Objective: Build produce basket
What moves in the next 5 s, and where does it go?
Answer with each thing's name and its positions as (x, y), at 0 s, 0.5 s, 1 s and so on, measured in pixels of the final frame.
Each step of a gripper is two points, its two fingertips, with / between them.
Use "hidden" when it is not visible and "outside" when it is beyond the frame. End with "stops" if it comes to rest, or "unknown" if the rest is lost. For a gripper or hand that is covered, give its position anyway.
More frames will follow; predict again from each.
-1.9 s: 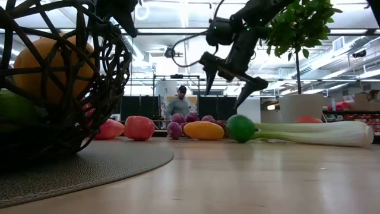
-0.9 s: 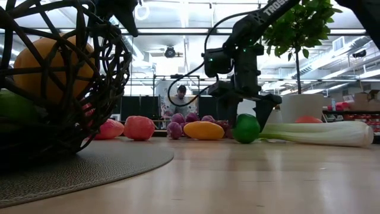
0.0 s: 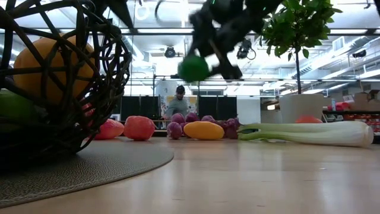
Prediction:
green lime: (194, 69) (172, 21) (162, 0) hidden hidden hidden hidden hidden hidden hidden hidden
robot's left gripper: (122, 43)/(132, 29) (147, 14)/outside outside outside outside outside (157, 3)/outside (156, 6)/outside outside outside (146, 11)/outside
robot's right gripper: (186, 60)/(200, 81) (168, 8)/(175, 37) outside/(164, 4) outside outside/(164, 12) outside outside/(158, 0) outside outside outside outside

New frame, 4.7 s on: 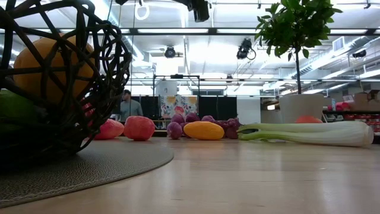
green lime: hidden hidden hidden (40, 4) (82, 7) (99, 6) (83, 2) (54, 18) (20, 47) (0, 64) (0, 64)
robot's left gripper: outside (128, 10)/outside (55, 2)/outside (30, 14)/outside (92, 25)/outside (94, 25)/outside (87, 15)/outside (94, 21)/outside (114, 19)/outside (95, 35)/(103, 2) (107, 47)/(120, 26)
robot's right gripper: outside outside outside/(167, 12) outside/(167, 14) outside/(165, 10) outside/(131, 24) outside/(121, 26) outside/(111, 23) outside/(116, 35) (116, 8)/(133, 51) (150, 13)/(159, 43)

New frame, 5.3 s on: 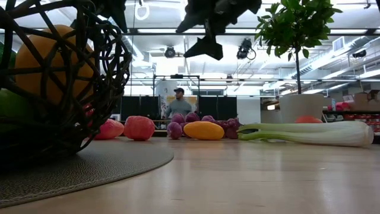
green lime: (0, 64) (0, 64) (0, 64) (0, 64) (0, 64) (1, 64) (2, 64) (3, 65) (5, 66) (12, 64) (26, 64)
dark wicker basket: (50, 82) (50, 82) (50, 82) (50, 82) (50, 82) (52, 82) (53, 82) (55, 82) (57, 82) (60, 82) (65, 83)
round gray placemat: (65, 166) (65, 166) (65, 166) (65, 166) (65, 166) (66, 166) (67, 166) (68, 166) (69, 166) (72, 166) (77, 166)
yellow-orange fruit: (55, 67) (55, 67) (55, 67) (55, 67) (55, 67) (58, 68) (61, 68) (65, 70) (72, 71) (84, 74) (98, 79)
light green fruit: (11, 113) (11, 113) (11, 113) (11, 113) (11, 113) (13, 113) (15, 113) (20, 113) (25, 114) (37, 114) (56, 115)
robot's left gripper: (109, 51)/(126, 33) (106, 64)/(122, 50) (101, 94)/(113, 87) (94, 107)/(99, 104) (91, 111)/(92, 108) (85, 120)/(86, 118) (84, 120)/(86, 118) (92, 120)/(95, 119) (88, 130)/(95, 129) (91, 126)/(94, 126) (90, 125)/(90, 126)
robot's right gripper: (178, 32)/(185, 55) (176, 43)/(185, 61) (168, 35)/(179, 56) (168, 31)/(178, 53) (166, 26)/(177, 50) (167, 24)/(178, 49) (168, 24)/(178, 49) (167, 24)/(178, 49) (168, 20)/(178, 47) stops

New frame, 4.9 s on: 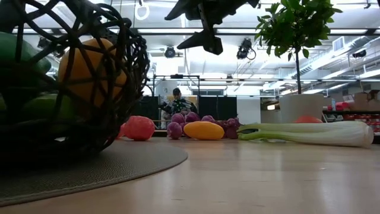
green lime: (19, 63) (53, 69) stops
dark wicker basket: (64, 83) (72, 84) stops
round gray placemat: (75, 166) (84, 165) stops
yellow-orange fruit: (93, 77) (122, 86) stops
light green fruit: (47, 115) (89, 116) stops
robot's left gripper: (89, 125)/(90, 126) (100, 126)/(97, 128) (93, 135)/(90, 136) (96, 120)/(96, 120) (115, 78)/(117, 76) (110, 44)/(114, 40) (71, 12)/outside (66, 42)/(74, 26) (115, 73)/(120, 67) (102, 105)/(108, 101) (103, 116)/(106, 113)
robot's right gripper: (168, 19)/(178, 46) (168, 19)/(179, 46) (167, 18)/(179, 46) (168, 23)/(179, 49) (171, 26)/(182, 51) (210, 47)/(220, 60) (229, 37)/(236, 49) (231, 42)/(240, 52) (219, 34)/(229, 45) stops

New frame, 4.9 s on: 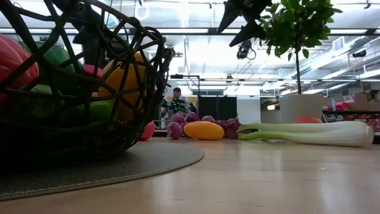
green lime: (53, 69) (53, 69) (53, 69) (53, 69) (53, 69) (53, 69) (52, 69) (51, 69) (51, 69) (51, 69) (28, 65)
dark wicker basket: (74, 84) (74, 84) (74, 84) (74, 84) (74, 84) (74, 84) (74, 84) (74, 84) (74, 84) (74, 84) (65, 83)
yellow-orange fruit: (124, 87) (124, 87) (124, 87) (124, 87) (124, 87) (124, 87) (124, 87) (124, 88) (124, 88) (124, 88) (112, 84)
light green fruit: (91, 116) (91, 116) (91, 116) (91, 116) (91, 116) (91, 116) (91, 116) (91, 116) (91, 116) (91, 116) (70, 115)
red-yellow mango: hidden hidden hidden hidden (112, 47) (90, 14) (90, 26) (90, 38) (90, 40) (90, 40) (74, 35)
glossy red pepper: (8, 68) (8, 68) (8, 68) (8, 68) (8, 68) (8, 68) (8, 68) (8, 68) (8, 68) (8, 68) (0, 73)
robot's left gripper: (101, 115)/(104, 112) (95, 131)/(97, 129) (98, 134)/(101, 133) (111, 105)/(116, 101) (104, 61)/(109, 48) (64, 28)/(66, 0) (47, 14)/outside (115, 43)/(126, 13) (145, 89)/(159, 77) (156, 126)/(168, 121) (145, 140)/(156, 138)
robot's right gripper: (218, 34)/(230, 46) (218, 32)/(229, 45) (217, 32)/(229, 45) (218, 32)/(229, 45) (218, 32)/(228, 44) (221, 28)/(227, 42) (230, 30)/(234, 45) (229, 32)/(234, 46) (229, 36)/(236, 49) stops

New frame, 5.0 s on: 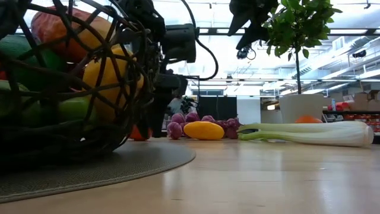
dark wicker basket: (65, 83) (49, 82) (42, 82) stops
round gray placemat: (80, 165) (67, 165) (62, 164) stops
yellow-orange fruit: (112, 84) (56, 71) (35, 68) stops
light green fruit: (70, 115) (13, 114) hidden hidden hidden hidden hidden hidden hidden hidden hidden
red-yellow mango: (74, 35) (33, 21) (15, 17) stops
wrinkled red fruit: (139, 128) (139, 128) (139, 128) (139, 128) (139, 128) (139, 128) (140, 128) (144, 128) (152, 126) (162, 124) (194, 130)
robot's left gripper: (145, 140)/(156, 138) (127, 142)/(135, 142) (114, 141)/(119, 143) (141, 105)/(149, 104) (139, 106)/(150, 109) (136, 110)/(147, 107) (133, 121)/(145, 117) (137, 124)/(149, 121) (139, 116)/(150, 112) (137, 98)/(146, 92) (168, 88)/(180, 76)

